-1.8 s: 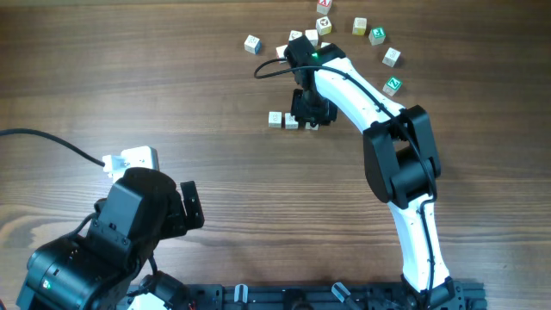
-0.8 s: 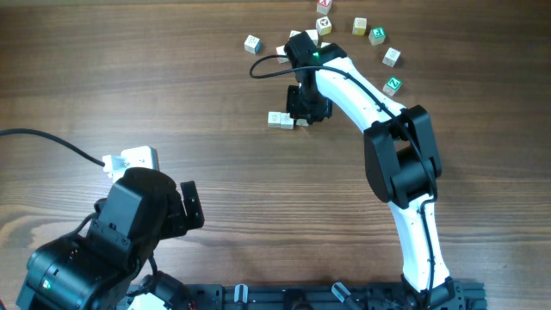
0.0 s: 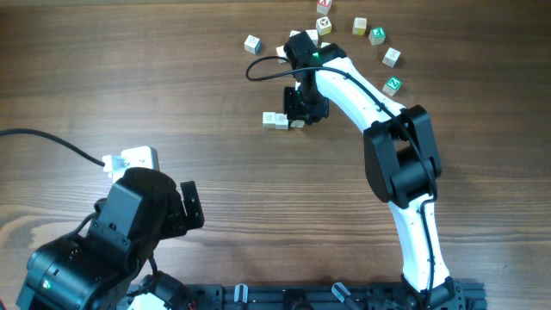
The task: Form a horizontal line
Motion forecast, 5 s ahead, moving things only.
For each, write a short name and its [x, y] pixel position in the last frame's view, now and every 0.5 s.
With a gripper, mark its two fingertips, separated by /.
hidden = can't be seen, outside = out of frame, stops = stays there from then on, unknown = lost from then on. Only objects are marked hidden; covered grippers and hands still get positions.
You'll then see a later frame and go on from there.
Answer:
robot's right gripper: [291, 120]/[301, 120] [288, 119]/[298, 120] [290, 119]/[301, 120] [286, 119]/[296, 119] [283, 117]/[299, 117] [286, 119]/[304, 117] [295, 94]/[334, 94] [315, 100]/[323, 104] [309, 119]/[311, 119] [304, 121]/[305, 121] [299, 111]/[319, 114]

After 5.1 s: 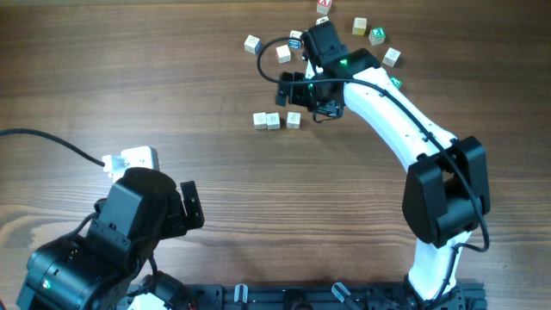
robot's right gripper: [277, 99]/[313, 107] [241, 104]/[257, 140] [256, 100]/[263, 133] [262, 110]/[267, 129] [261, 113]/[266, 127] [258, 116]/[262, 125] [253, 110]/[261, 116] [254, 95]/[263, 100] [261, 107]/[270, 111] [260, 111]/[270, 113] [255, 102]/[265, 102]

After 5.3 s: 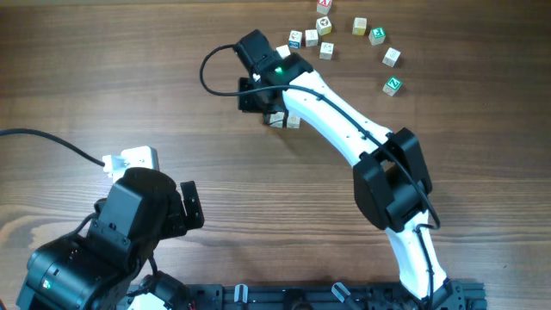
white block with blue letter: [294, 121] [294, 121] [294, 121] [295, 121] [299, 121] [299, 121] [300, 120] [302, 120] [305, 120] stops
robot's right gripper: [247, 103]/[257, 104] [254, 111]/[264, 111] [257, 116]/[267, 117] [262, 117]/[272, 117] [256, 112]/[278, 114] [290, 94]/[311, 116] [295, 104]/[308, 128] [297, 117]/[306, 135] [307, 114]/[312, 121] [306, 115]/[315, 119] [304, 119]/[314, 121]

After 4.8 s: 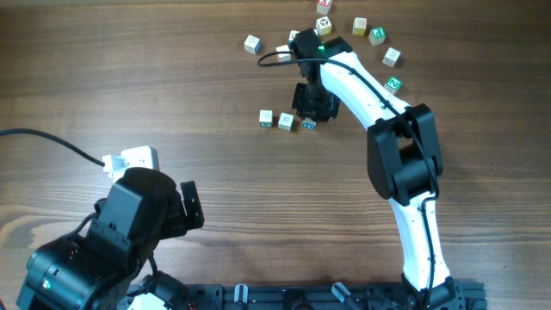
robot's right gripper: [307, 118]/[316, 120] [300, 121]/[309, 122] [295, 117]/[304, 118] [290, 117]/[311, 118] [292, 104]/[312, 105] [291, 93]/[291, 93] [255, 95]/[255, 95] [262, 109]/[262, 109] [263, 109]/[263, 109] [246, 120]/[247, 120] [259, 121]/[259, 121]

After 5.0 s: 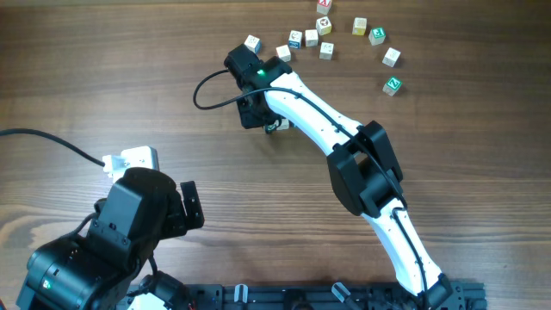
robot's right gripper: [259, 121]/[260, 121] [262, 118]/[262, 118] [264, 94]/[265, 94] [323, 77]/[323, 77] [323, 113]/[323, 113] [316, 119]/[316, 120] [306, 120]/[306, 120] [302, 123]/[303, 123] [303, 124]/[304, 124] [300, 129]/[301, 129] [313, 129]/[314, 129]

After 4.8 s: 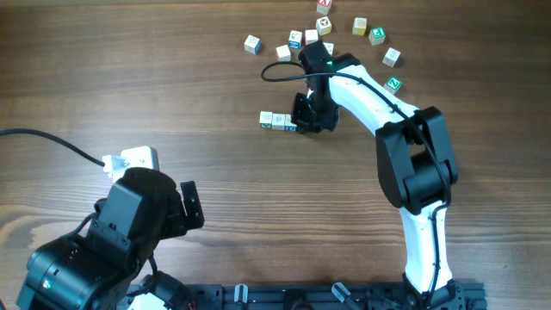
robot's right gripper: [303, 131]/[303, 131] [309, 87]/[309, 87] [268, 87]/[268, 87] [268, 101]/[268, 101] [265, 107]/[265, 107] [263, 107]/[264, 107] [258, 97]/[259, 97] [250, 109]/[250, 109] [255, 117]/[255, 117] stops

